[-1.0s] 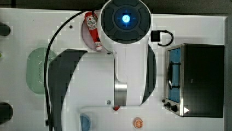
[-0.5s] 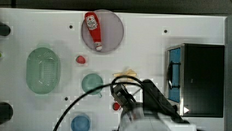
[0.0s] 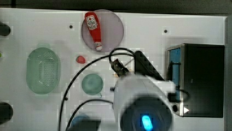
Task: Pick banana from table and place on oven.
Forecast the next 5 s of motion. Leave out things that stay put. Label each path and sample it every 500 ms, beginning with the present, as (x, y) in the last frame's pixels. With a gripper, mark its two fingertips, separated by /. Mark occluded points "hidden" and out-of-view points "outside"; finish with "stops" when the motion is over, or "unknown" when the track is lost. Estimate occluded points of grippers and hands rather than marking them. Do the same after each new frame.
peeled yellow banana: (126, 76) (126, 76) (126, 76) (126, 76) (132, 77) (132, 75) hidden (172, 67) (191, 77) (205, 85) hidden
gripper: (136, 88)/(121, 69) (133, 88)/(122, 74) (132, 86)/(122, 74) (132, 88)/(124, 77) (132, 83)/(129, 78) (132, 80)/(128, 74) (137, 74)/(132, 67) (166, 67)/(160, 58) (203, 88)/(199, 80) (210, 96)/(205, 90) (208, 88)/(199, 79)

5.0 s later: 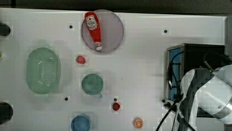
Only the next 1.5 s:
gripper: (207, 88)/(200, 79) (209, 86)/(195, 71) (183, 82)/(167, 67) (117, 90)/(97, 72)

